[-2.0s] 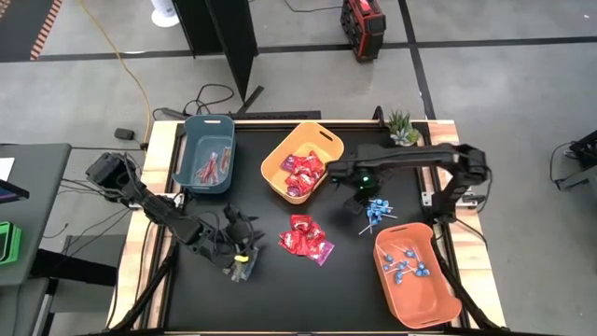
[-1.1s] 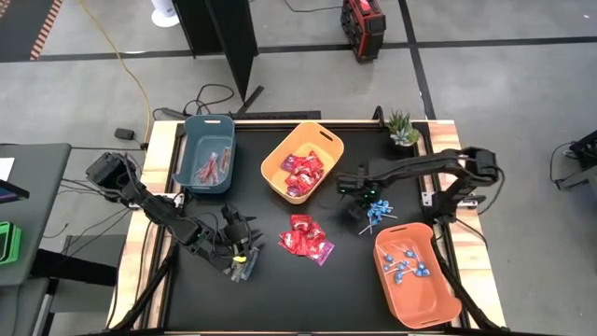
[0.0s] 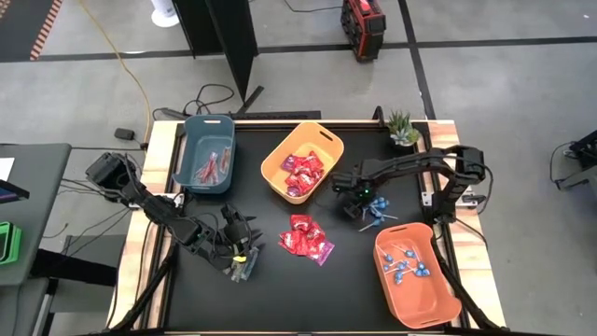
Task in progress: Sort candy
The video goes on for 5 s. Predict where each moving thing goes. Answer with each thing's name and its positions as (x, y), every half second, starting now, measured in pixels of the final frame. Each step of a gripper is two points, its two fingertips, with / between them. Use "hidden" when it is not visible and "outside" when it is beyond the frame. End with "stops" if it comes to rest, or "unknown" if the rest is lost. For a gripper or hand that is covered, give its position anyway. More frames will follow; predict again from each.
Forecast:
blue lollipop: (376, 201) (367, 194) (366, 195) hidden (364, 196) (364, 196) (364, 196) (364, 196) hidden (364, 196) (364, 196)
robot's right gripper: (365, 202)/(367, 200) (355, 200)/(357, 197) (349, 205)/(356, 196) (342, 212)/(350, 204) (351, 217)/(361, 211) (345, 212)/(356, 208) (345, 214)/(356, 210) (350, 212)/(360, 207) (349, 214)/(359, 209) (352, 217)/(355, 215) (344, 216)/(344, 216)

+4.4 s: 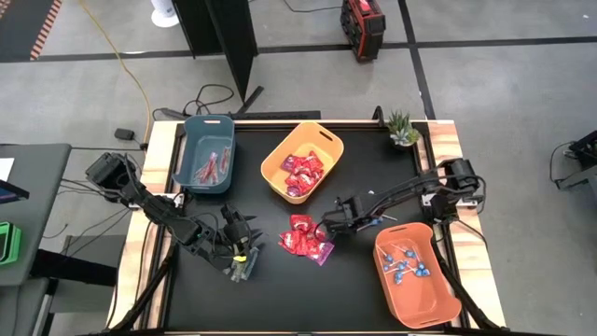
blue lollipop: (371, 223) hidden hidden hidden hidden (394, 269) hidden hidden hidden hidden hidden
red candy packet: (290, 241) (290, 241) (290, 241) (290, 241) (290, 241) (290, 241) (290, 241) (290, 240) (291, 239) (296, 243) (293, 201)
robot's left gripper: (257, 218)/(262, 233) (257, 218)/(262, 233) (257, 218)/(262, 233) (257, 218)/(263, 233) (258, 218)/(263, 232) (262, 213)/(268, 227) (277, 224)/(275, 240) (285, 236)/(283, 252) (290, 236)/(290, 250) (293, 246)/(293, 247) (290, 196)/(291, 197)
robot's right gripper: (351, 217)/(357, 214) (346, 217)/(347, 217) (343, 219)/(343, 219) (381, 266)/(381, 266) (412, 276)/(416, 274) (389, 272)/(406, 258) (347, 230)/(360, 211) (340, 207)/(354, 190) stops

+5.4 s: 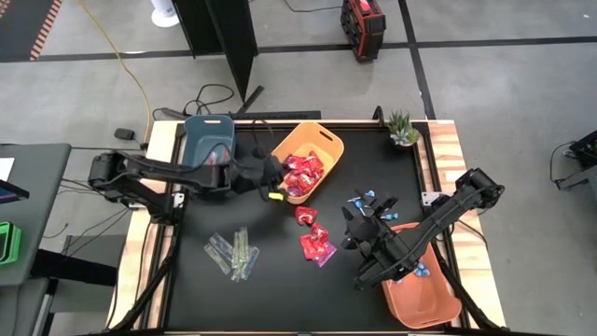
red candy packet: (288, 168) (287, 172) (287, 180) stops
robot's left gripper: (293, 167)/(293, 168) (290, 161)/(294, 169) (295, 193)/(296, 212) (259, 222)/(262, 236) (217, 241)/(219, 256) (223, 241)/(222, 253) (221, 244)/(219, 256) (215, 247)/(215, 248) (222, 205)/(222, 205) (206, 161)/(207, 161) (209, 156)/(218, 162)

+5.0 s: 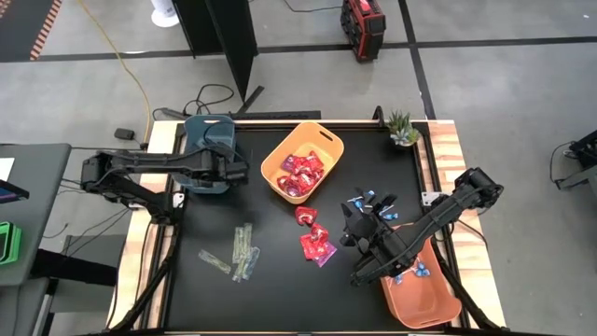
blue lollipop: (364, 196) (364, 196) hidden (364, 196) hidden hidden hidden hidden hidden hidden (395, 249)
blue lollipop: (360, 208) (360, 208) hidden (360, 208) (360, 208) (361, 209) (365, 212) (341, 208) stops
robot's left gripper: (209, 156)/(218, 162) (244, 173)/(255, 187) (264, 224)/(267, 243) (260, 238)/(261, 258) (258, 235)/(259, 255) (258, 235)/(259, 255) (258, 235)/(259, 255) (259, 232)/(261, 252) stops
robot's right gripper: (342, 203)/(355, 186) (341, 201)/(354, 185) (337, 208)/(342, 189) (361, 203)/(365, 186) (355, 210)/(362, 195) (353, 210)/(359, 198) (359, 205)/(359, 205) (354, 202)/(355, 202) (374, 229)/(374, 228) (401, 247)/(404, 243) (365, 241)/(372, 226)

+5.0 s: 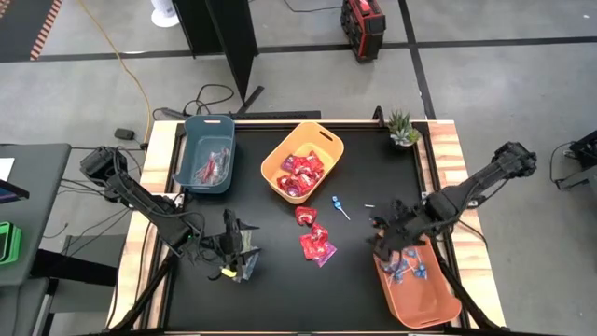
red candy packet: (306, 216) (306, 216) (303, 216) (301, 211) (301, 189) (301, 167) (301, 168) (300, 175) stops
robot's right gripper: (365, 241)/(372, 226) (317, 217)/(323, 204) (302, 219)/(308, 210) (302, 219)/(303, 218) (304, 206)/(304, 206) (306, 169)/(306, 169) (296, 166)/(307, 155) (329, 200)/(339, 186) (332, 207)/(342, 194) (338, 204)/(339, 202) (338, 205)/(339, 203)

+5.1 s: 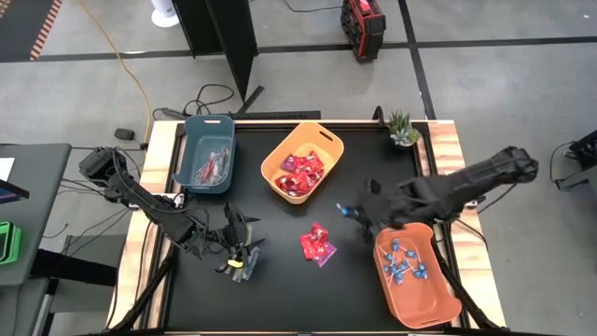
blue lollipop: (343, 210) hidden hidden (413, 265) stops
clear-wrapped candy stick: hidden hidden (215, 261) (215, 261) (215, 261) hidden hidden hidden (220, 162) hidden hidden
robot's left gripper: (260, 221)/(264, 239) (261, 217)/(266, 235) (263, 213)/(269, 231) (263, 215)/(269, 232) (243, 226)/(251, 239) (218, 252)/(217, 269) (210, 252)/(210, 265) (214, 256)/(214, 257) (220, 170)/(220, 170) (194, 145)/(202, 148) (219, 163)/(231, 175)
robot's right gripper: (343, 215)/(344, 212) (404, 250)/(405, 247) (407, 260)/(417, 246) (373, 241)/(382, 223) (331, 222)/(339, 201) stops

